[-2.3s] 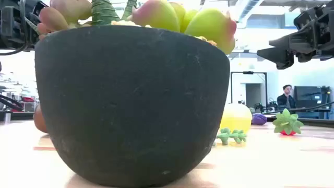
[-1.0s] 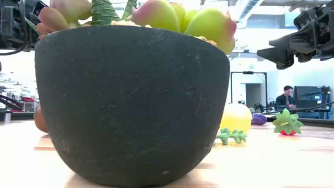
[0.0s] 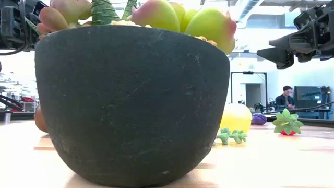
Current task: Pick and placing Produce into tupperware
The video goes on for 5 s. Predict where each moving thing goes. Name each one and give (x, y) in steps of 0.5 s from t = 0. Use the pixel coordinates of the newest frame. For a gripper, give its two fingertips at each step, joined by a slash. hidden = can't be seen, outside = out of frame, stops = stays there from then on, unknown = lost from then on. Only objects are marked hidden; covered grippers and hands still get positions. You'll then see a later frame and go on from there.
robot's left gripper: (90, 44)/(78, 37) (90, 44)/(78, 36) (90, 43)/(80, 33) (92, 45)/(88, 40) (92, 41)/(89, 35) (92, 39)/(86, 33) (91, 53)/(92, 49) (89, 52)/(93, 44) (84, 41)/(91, 31) (110, 26)/(118, 19) (106, 59)/(117, 59)
robot's right gripper: (269, 45)/(257, 54) (269, 45)/(257, 54) (268, 42)/(258, 56) (263, 47)/(256, 55) (262, 35)/(255, 46) (264, 34)/(256, 45) (260, 39)/(255, 48) (256, 43)/(254, 52) (256, 42)/(254, 51) (257, 36)/(254, 46) (257, 39)/(254, 49)

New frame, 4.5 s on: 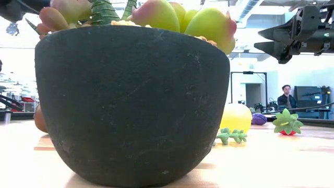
robot's left gripper: (110, 26)/(118, 19) (106, 59)/(117, 59) (87, 77)/(97, 79) (86, 95)/(96, 96) (84, 104)/(95, 106) (77, 116)/(88, 117) (76, 119)/(85, 121) (80, 119)/(88, 122) (92, 118)/(100, 120) (84, 117)/(92, 120) (85, 118)/(91, 119)

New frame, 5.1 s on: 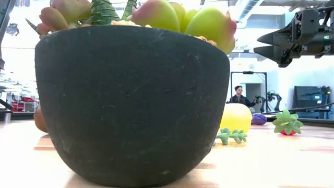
robot's left gripper: (85, 118)/(91, 119) (90, 115)/(96, 116) (135, 87)/(138, 85) (169, 63)/(170, 61) (174, 80)/(176, 78) (172, 101)/(174, 101) (170, 104)/(171, 104) (170, 103)/(171, 104) (167, 86)/(167, 87) (121, 69)/(119, 71) (107, 67)/(105, 68)
robot's right gripper: (256, 41)/(254, 51) (256, 41)/(254, 51) (256, 41)/(254, 51) (256, 41)/(254, 51) (256, 42)/(254, 51) (256, 43)/(253, 52) (256, 43)/(253, 52) (256, 43)/(253, 52) (256, 43)/(253, 52) (256, 52)/(254, 62) (256, 52)/(254, 62)

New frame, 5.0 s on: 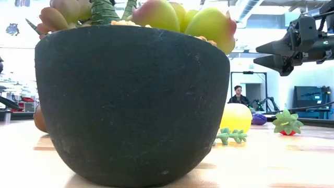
robot's left gripper: (107, 67)/(105, 68) (111, 57)/(114, 54) (116, 69)/(121, 64) (121, 81)/(126, 77) stops
robot's right gripper: (256, 52)/(254, 62) (257, 59)/(263, 70) (261, 80)/(271, 87) (253, 94)/(266, 97) (248, 108)/(262, 110) (248, 116)/(262, 116) (248, 116)/(261, 116) (249, 116)/(262, 115) (249, 125)/(262, 123) (249, 124)/(260, 122) (251, 124)/(258, 123)

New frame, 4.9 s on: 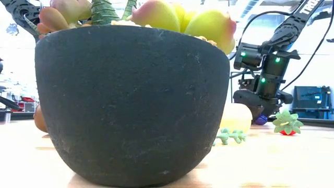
purple toy cabbage: (259, 119) (258, 119) (259, 116) (252, 101) (231, 75) hidden hidden hidden hidden hidden hidden
robot's left gripper: (121, 81)/(126, 78) (121, 81)/(126, 78) (121, 81)/(126, 78) (121, 81)/(126, 78) (121, 81)/(126, 78) (122, 80)/(127, 76) (122, 80)/(126, 77) (122, 80)/(126, 77) (124, 80)/(126, 76) (122, 81)/(126, 78) (106, 91)/(111, 87)
robot's right gripper: (250, 124)/(259, 123) (251, 124)/(258, 123) (251, 122)/(258, 121) (244, 103)/(250, 103) (221, 75)/(225, 78) (193, 74)/(197, 76) (192, 94)/(195, 95) (192, 94)/(196, 95) (194, 87)/(198, 88) (217, 78)/(217, 79) (226, 81)/(225, 81)

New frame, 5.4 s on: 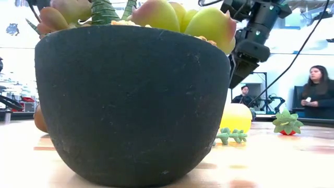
robot's left gripper: (75, 84)/(78, 82) (60, 91)/(51, 92) (50, 101)/(37, 104) (47, 104)/(35, 108) (54, 105)/(43, 109) (56, 106)/(46, 110) (48, 115)/(36, 120) stops
robot's right gripper: (231, 88)/(228, 87) (232, 89)/(228, 88) (227, 86)/(224, 85) (227, 83)/(223, 83) stops

